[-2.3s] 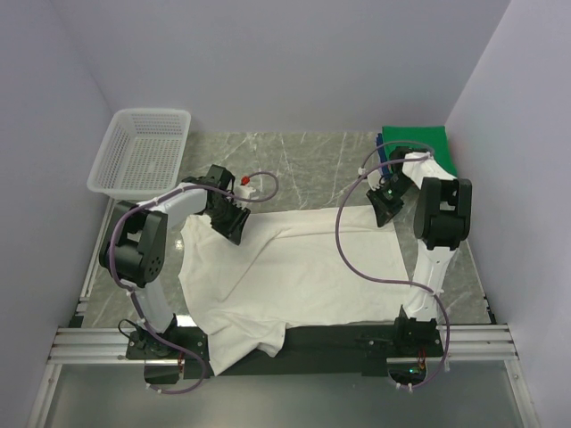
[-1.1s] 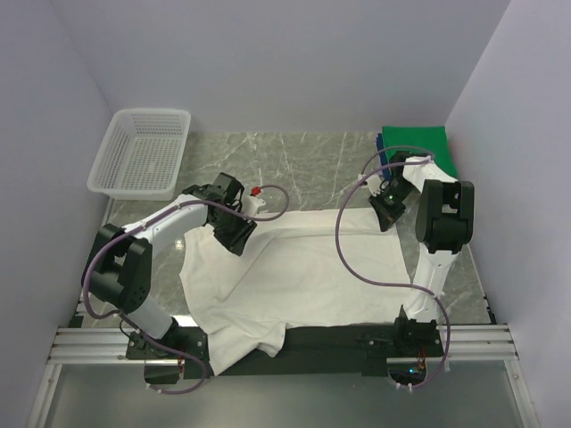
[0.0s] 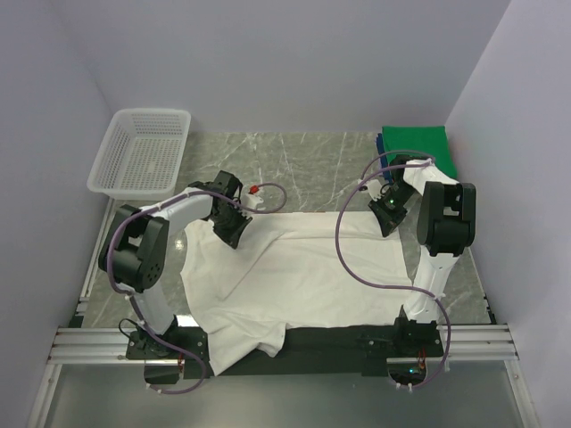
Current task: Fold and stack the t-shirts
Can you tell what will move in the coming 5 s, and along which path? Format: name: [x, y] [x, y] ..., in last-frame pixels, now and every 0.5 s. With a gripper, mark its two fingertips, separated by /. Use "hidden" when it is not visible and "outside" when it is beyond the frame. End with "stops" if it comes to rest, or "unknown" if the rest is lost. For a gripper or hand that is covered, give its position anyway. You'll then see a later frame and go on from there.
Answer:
white t-shirt with red print: [287, 277] [288, 278] [289, 281] [289, 280] [287, 273] [277, 243] [276, 238] stops
robot's left gripper: [237, 247]/[237, 247] [248, 272]/[248, 272] [258, 287]/[260, 294] [232, 234]/[237, 239] [217, 234]/[221, 236] [210, 191]/[216, 193] [210, 201]/[217, 203] [196, 220]/[204, 220] [195, 220]/[203, 220] [197, 231]/[205, 230] [202, 234]/[209, 234]
robot's right gripper: [384, 237]/[385, 236] [386, 238]/[387, 237] [390, 240]/[392, 239] [383, 224]/[385, 223] [375, 224]/[375, 224] [365, 195]/[366, 194] [326, 199]/[329, 196] [262, 229]/[264, 223] [248, 245]/[249, 236] [252, 237]/[252, 237] [261, 239]/[261, 239]

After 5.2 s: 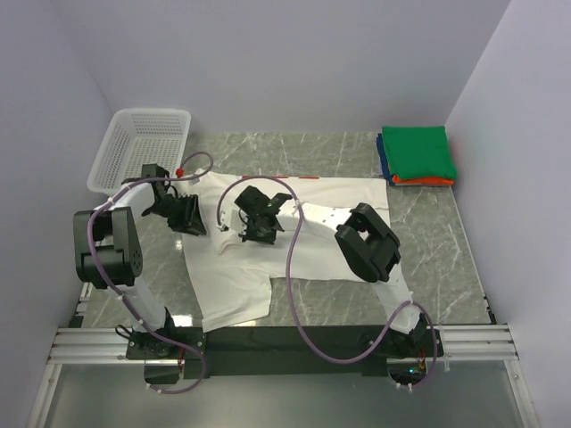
white t-shirt with red print: [276, 237] [277, 239] [277, 240] [278, 240] [276, 232] [273, 224] stops
robot's left gripper: [199, 233]/[206, 233] [196, 219]/[203, 219] [202, 205]/[209, 206] [211, 209]/[218, 210] [210, 200]/[216, 201] [203, 170]/[212, 172] [195, 225]/[202, 234] [191, 240]/[197, 250] [195, 252]/[199, 263] [193, 257]/[196, 267] [192, 259]/[195, 270]
robot's right gripper: [264, 241]/[264, 241] [271, 239]/[271, 239] [278, 249]/[279, 240] [339, 200]/[342, 199] [346, 194]/[347, 192] [342, 187]/[350, 180] [371, 252]/[376, 244] [376, 265]/[380, 258] [381, 263]/[384, 256] [382, 265]/[385, 259] [384, 263]/[384, 263]

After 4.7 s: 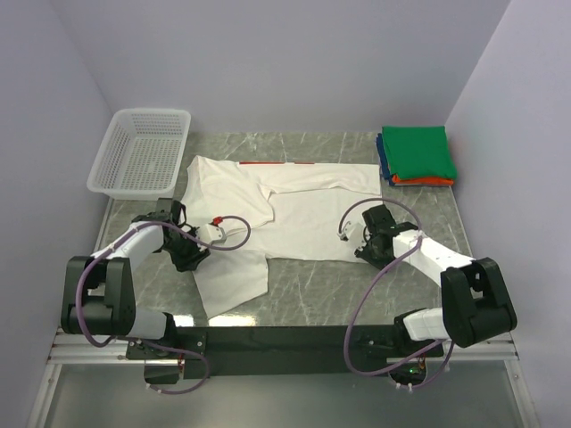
white t-shirt with red print: [272, 223] [272, 223] [272, 223] [272, 223] [272, 222] [274, 213] [276, 204] [277, 200] [277, 200] [278, 210] [286, 234]
robot's left gripper: [193, 258]/[196, 269] [193, 260]/[196, 270] [197, 266]/[197, 266] [194, 272]/[194, 272] [193, 245]/[193, 245] [194, 205]/[194, 205] [197, 194]/[197, 194] [194, 198]/[201, 203] [202, 198]/[208, 204] [203, 222]/[207, 226] [201, 257]/[207, 267]
robot's right gripper: [381, 267]/[384, 263] [384, 262]/[384, 262] [385, 260]/[385, 260] [391, 258]/[391, 258] [390, 233]/[390, 233] [385, 199]/[385, 199] [378, 195]/[378, 195] [373, 192]/[377, 188] [367, 193]/[368, 191] [366, 216]/[367, 214] [376, 252]/[380, 248]

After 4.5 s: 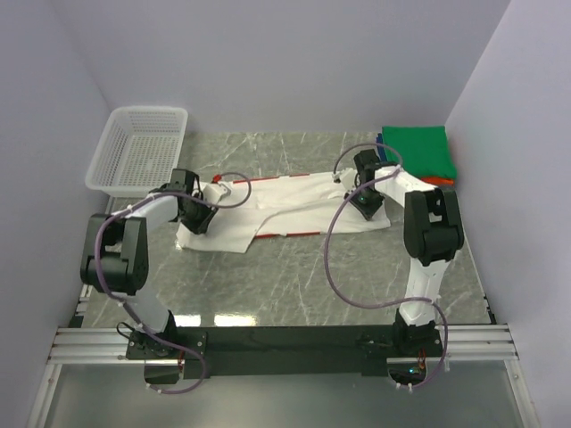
white t-shirt with red print: [278, 210] [287, 235] [287, 237] [287, 237] stops
robot's left gripper: [202, 228]/[206, 232] [204, 258]/[210, 269] [214, 278]/[215, 293] [214, 272]/[214, 273] [218, 258]/[218, 258] [221, 202]/[222, 204] [210, 179]/[216, 187] [191, 171]/[203, 175] [177, 161]/[191, 162] [179, 167]/[191, 167] [191, 169]/[201, 171]
robot's right gripper: [367, 220]/[369, 218] [375, 250]/[379, 246] [372, 241]/[376, 237] [373, 240]/[377, 237] [370, 233]/[374, 230] [364, 228]/[368, 225] [331, 212]/[336, 209] [261, 206]/[265, 200] [236, 225]/[238, 219] [238, 221]/[239, 218] [250, 204]/[250, 204]

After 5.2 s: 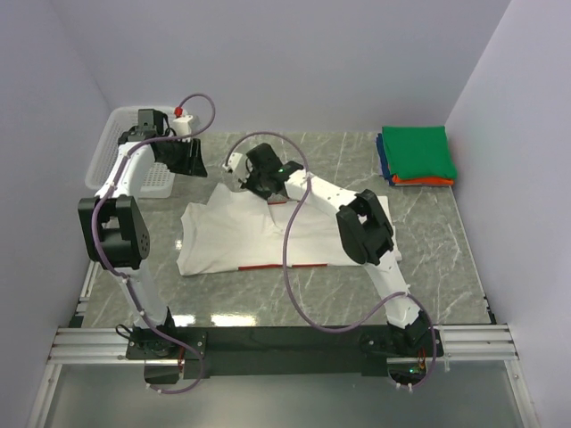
robot's left gripper: [196, 173]/[207, 175] [214, 171]/[223, 174] [220, 178]/[228, 181] [220, 187]/[225, 189] [222, 188]/[222, 188] [214, 184]/[214, 184] [212, 199]/[212, 199] [214, 227]/[214, 227] [210, 236]/[215, 240] [225, 230]/[229, 232] [227, 225]/[228, 225]
robot's right gripper: [257, 192]/[257, 192] [258, 190]/[258, 190] [260, 195]/[260, 195] [260, 194]/[260, 194] [262, 198]/[262, 198] [261, 197]/[261, 197] [264, 201]/[264, 201] [266, 210]/[266, 210] [283, 219]/[285, 213] [336, 209]/[337, 208] [341, 239]/[342, 239]

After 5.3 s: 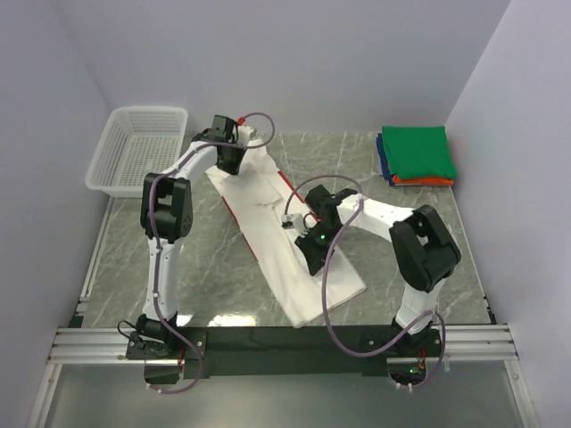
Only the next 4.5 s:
white t-shirt with red print: [283, 232] [281, 232] [278, 239] [273, 230] [271, 221] [271, 221] [271, 221] [271, 221] [271, 221] [271, 226]
robot's left gripper: [237, 173]/[238, 174] [241, 171]/[241, 171] [245, 199]/[245, 199] [253, 167]/[257, 168] [244, 154]/[250, 156] [216, 218]/[225, 236] [240, 286]/[236, 309] [246, 292]/[240, 311] [249, 298]/[248, 302] [248, 304]/[248, 304]
robot's right gripper: [312, 273]/[312, 273] [328, 244]/[328, 244] [317, 270]/[317, 270] [300, 253]/[303, 252] [299, 254]/[300, 254] [315, 265]/[317, 252] [320, 308]/[315, 293] [312, 296]/[311, 294] [310, 294]/[310, 294] [311, 300]/[311, 300]

